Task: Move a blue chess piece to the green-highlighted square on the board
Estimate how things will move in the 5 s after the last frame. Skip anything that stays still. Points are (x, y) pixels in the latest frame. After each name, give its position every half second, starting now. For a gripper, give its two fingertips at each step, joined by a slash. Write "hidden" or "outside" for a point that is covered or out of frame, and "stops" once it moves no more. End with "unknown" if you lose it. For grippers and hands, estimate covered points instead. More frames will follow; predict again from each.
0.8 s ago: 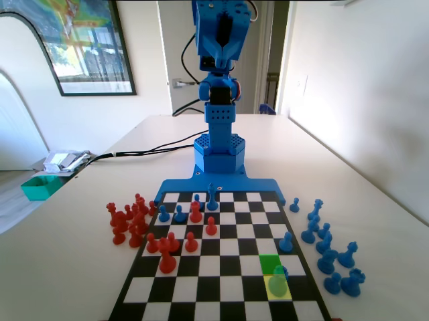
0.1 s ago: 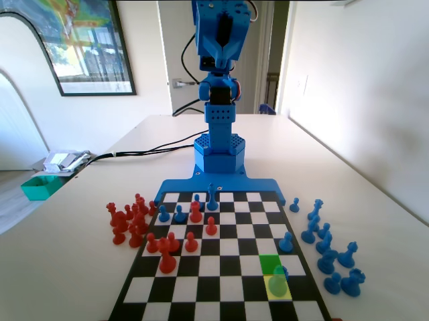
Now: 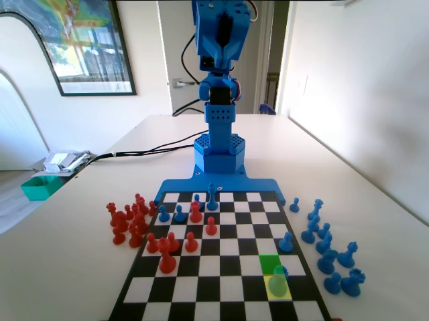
gripper: (216, 85)/(221, 86) (217, 84)/(218, 84) (221, 78)/(221, 78) (221, 115)/(221, 115) (234, 190)/(234, 190) (251, 257)/(256, 258) (260, 283)/(277, 291) (268, 292)/(284, 299) (271, 294)/(286, 301) (270, 296)/(285, 303) (276, 298)/(282, 300)

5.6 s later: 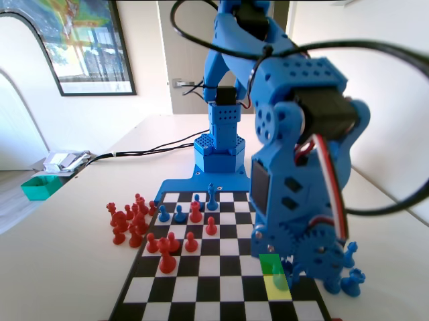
blue chess rook: (282, 276) (280, 252) (277, 255) (275, 257) stops
gripper: (274, 284)/(279, 286) (272, 262)/(277, 263) (266, 266)/(271, 267) (268, 269)/(273, 270) (267, 270)/(278, 273) (279, 275)/(296, 281) (274, 213)/(274, 213) (221, 78)/(221, 78) (219, 84)/(219, 84) (218, 95)/(218, 95) (215, 82)/(215, 82)

